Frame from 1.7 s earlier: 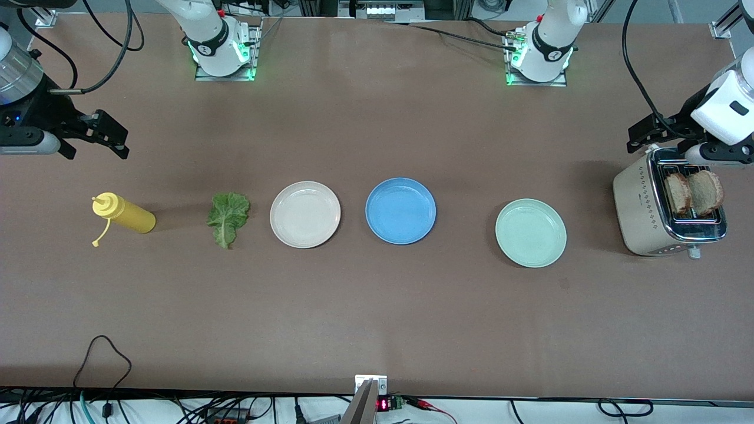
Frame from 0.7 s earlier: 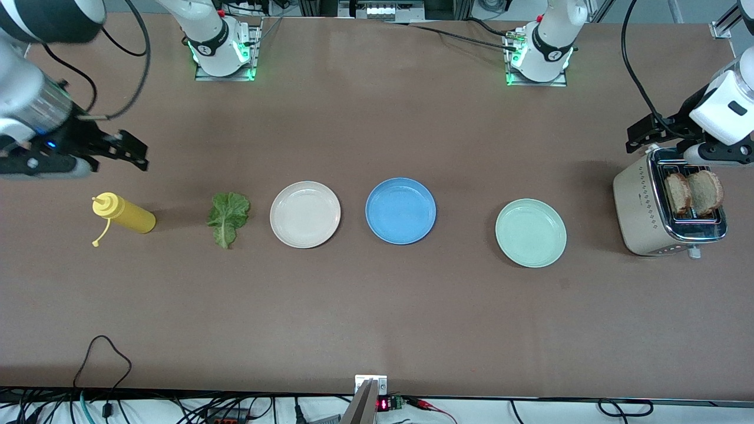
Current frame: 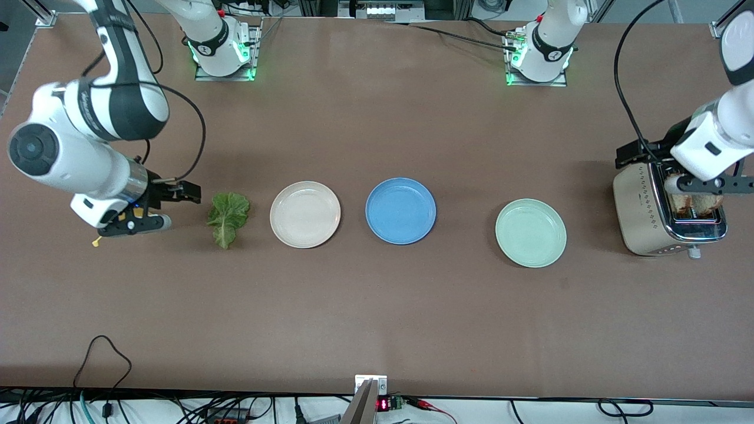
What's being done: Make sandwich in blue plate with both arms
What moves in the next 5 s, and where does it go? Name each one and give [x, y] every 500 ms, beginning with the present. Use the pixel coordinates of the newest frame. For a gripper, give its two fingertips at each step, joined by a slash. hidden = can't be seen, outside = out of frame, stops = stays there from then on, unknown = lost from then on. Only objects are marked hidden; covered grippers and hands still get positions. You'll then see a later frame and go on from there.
green lettuce leaf: [229, 218] [229, 218] [229, 218] [229, 217] [230, 216] [223, 216] [206, 215] [215, 213] [233, 210] [257, 204] [278, 198]
slice of bread: [677, 193] [677, 193] [677, 193] [677, 193] [677, 193] [677, 193] [688, 188] [644, 179] [568, 173] [474, 182] [419, 202]
robot's left gripper: [618, 165]/[662, 166] [665, 185]/[716, 188] [668, 196]/[715, 201] [666, 191]/[705, 194] [674, 186]/[690, 188] [679, 186]/[684, 187] [697, 175]/[700, 175] [696, 167]/[700, 167] [584, 157]/[586, 158] [492, 180]/[493, 180] [433, 194]/[433, 195]
robot's right gripper: [160, 207]/[196, 201] [190, 226]/[222, 217] [205, 239]/[235, 228] [212, 241]/[235, 232] [222, 237]/[223, 237] [218, 238]/[219, 238] [205, 235]/[206, 234] [216, 235]/[217, 234] [240, 234]/[241, 233] [265, 228]/[266, 226] [292, 216]/[293, 215]

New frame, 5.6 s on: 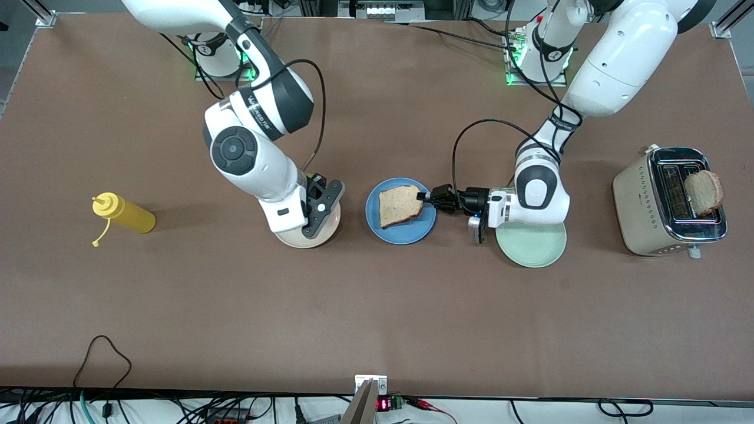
robot's left gripper: [417, 197]/[417, 198] [412, 197]/[414, 200] [447, 192]/[455, 212] [486, 180]/[502, 203] [540, 171]/[571, 190] [581, 159]/[622, 175] [591, 155]/[635, 171] [604, 165]/[651, 171] [602, 164]/[650, 171] [603, 158]/[652, 165] [603, 156]/[652, 164]
robot's right gripper: [318, 214]/[319, 212] [342, 217]/[343, 216] [372, 217]/[373, 215] [390, 226]/[391, 225] [406, 220]/[408, 216] [386, 231]/[403, 209] [322, 231]/[351, 206] [233, 239]/[270, 220] [144, 239]/[182, 218] [98, 227]/[123, 194] [68, 213]/[86, 176]

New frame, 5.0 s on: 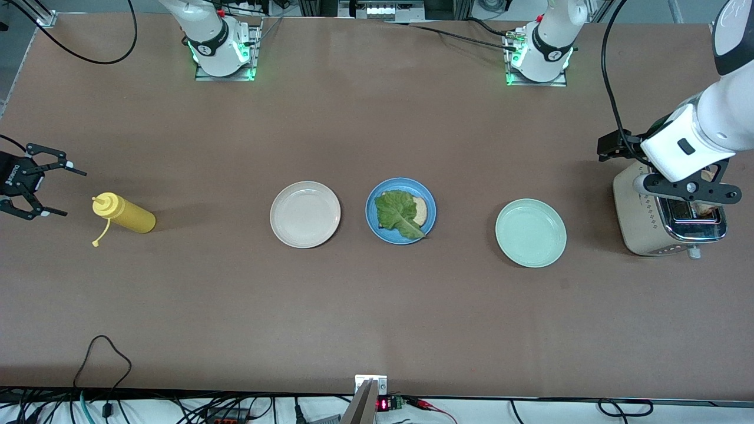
yellow mustard bottle: [125, 213] [125, 213] [125, 213] [128, 216] [137, 223] [145, 231] [175, 241] [228, 251] [282, 244] [319, 230] [331, 224]
robot's right gripper: [68, 213]/[86, 176] [75, 211]/[89, 177] [102, 220]/[115, 189] [122, 229]/[134, 199] [129, 229]/[139, 204] [146, 234]/[151, 214] [190, 252]/[191, 236] [240, 264]/[242, 249] [290, 259]/[292, 244] [324, 244]/[325, 231] [335, 238]/[334, 227]

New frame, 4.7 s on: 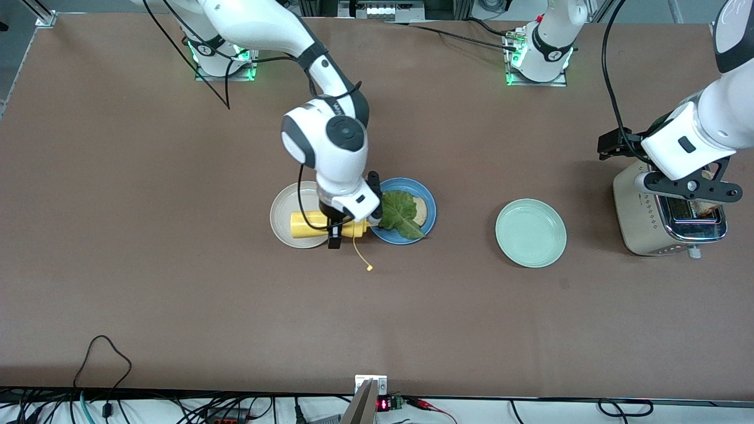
yellow mustard bottle: [330, 225] [333, 224] [335, 222] [324, 225] [257, 227] [178, 231] [151, 222] [152, 220] stops
robot's left gripper: [603, 155]/[652, 162] [604, 155]/[653, 162] [606, 156]/[655, 162] [603, 163]/[651, 169] [637, 179]/[683, 180] [685, 202]/[732, 208] [692, 190]/[734, 196] [684, 192]/[711, 195] [693, 195]/[709, 197] [701, 190]/[706, 190] [711, 186]/[715, 186]
robot's right gripper: [331, 240]/[330, 228] [338, 237]/[336, 226] [337, 238]/[335, 226] [325, 240]/[326, 227] [257, 241]/[260, 225] [189, 242]/[191, 226] [166, 230]/[166, 215] [168, 228]/[170, 214] [170, 223]/[171, 211] [161, 228]/[165, 203] [138, 225]/[141, 193]

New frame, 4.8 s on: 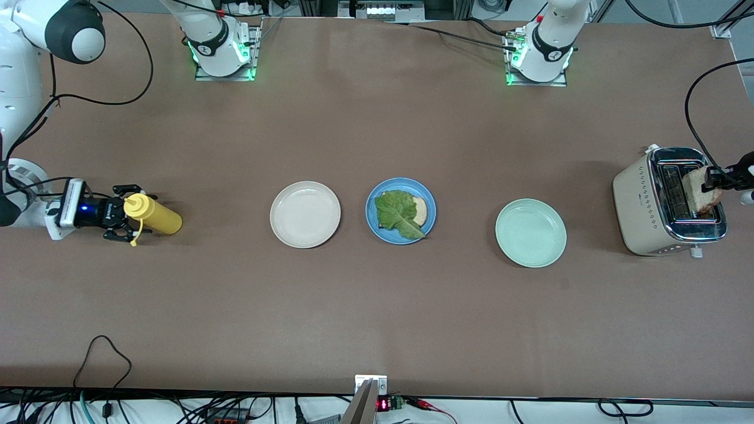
slice of bread: [702, 190] [682, 183] [663, 176] [542, 167] [475, 185] [422, 209] [405, 210] stops
robot's left gripper: [704, 189]/[708, 189] [723, 177]/[727, 178] [674, 170]/[679, 172] [548, 165]/[551, 167] [470, 192]/[472, 193] [432, 210]/[433, 211] [416, 210]/[417, 211] [414, 210]/[415, 211] [419, 211]/[425, 220] [430, 204]/[442, 220] [457, 193]/[477, 213]
robot's right gripper: [150, 229]/[155, 198] [110, 216]/[113, 183] [82, 220]/[90, 183] [76, 218]/[95, 183] [69, 187]/[109, 164] [92, 155]/[138, 145] [79, 140]/[127, 132] [75, 145]/[123, 137] [73, 145]/[121, 138] [67, 143]/[115, 141] [66, 142]/[115, 140]

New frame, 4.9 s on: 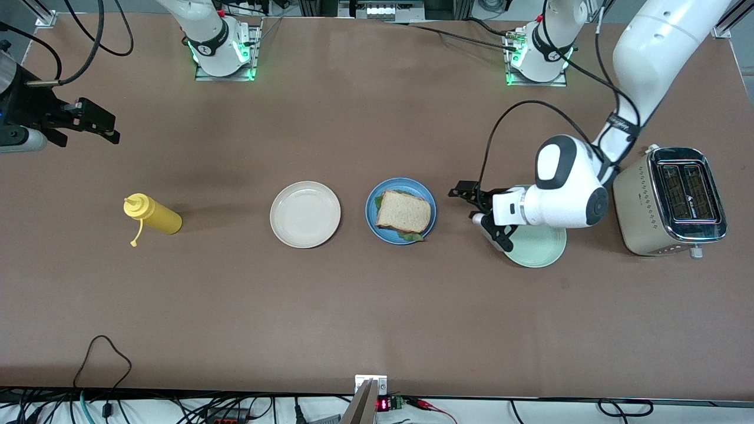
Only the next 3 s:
robot's left gripper: [451, 194]/[470, 214] [510, 184]/[536, 206] [574, 159]/[613, 181] [613, 155]/[662, 161] [624, 142]/[674, 147] [617, 139]/[665, 145] [616, 138]/[663, 144]
robot's right gripper: [67, 143]/[116, 140] [57, 129]/[108, 127] stops

